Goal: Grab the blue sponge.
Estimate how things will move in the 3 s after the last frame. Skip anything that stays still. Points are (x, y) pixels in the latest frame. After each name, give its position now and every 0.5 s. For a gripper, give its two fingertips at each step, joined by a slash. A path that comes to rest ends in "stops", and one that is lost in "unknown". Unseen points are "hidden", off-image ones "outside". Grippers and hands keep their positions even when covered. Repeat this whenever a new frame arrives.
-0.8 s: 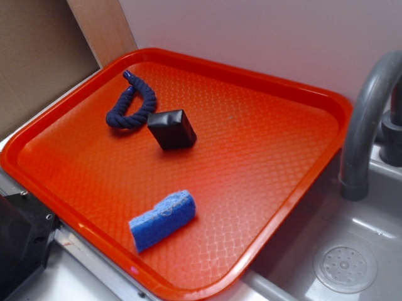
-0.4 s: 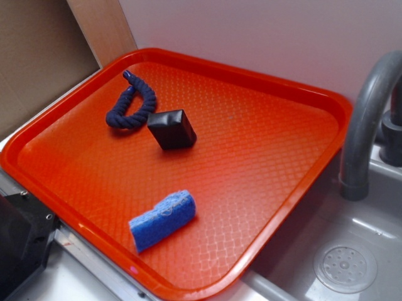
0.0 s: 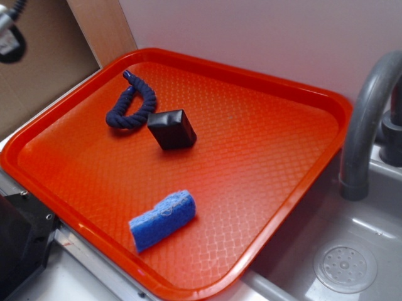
blue sponge: (163, 221) (163, 221) (163, 221) (163, 221) (157, 201) (143, 151) (129, 101)
robot's right gripper: outside/(19, 51) (101, 99)/(120, 122) (149, 173)/(168, 210) (160, 206)/(178, 248) (161, 214)/(177, 254) (155, 194)/(165, 218) (124, 87)/(141, 103)

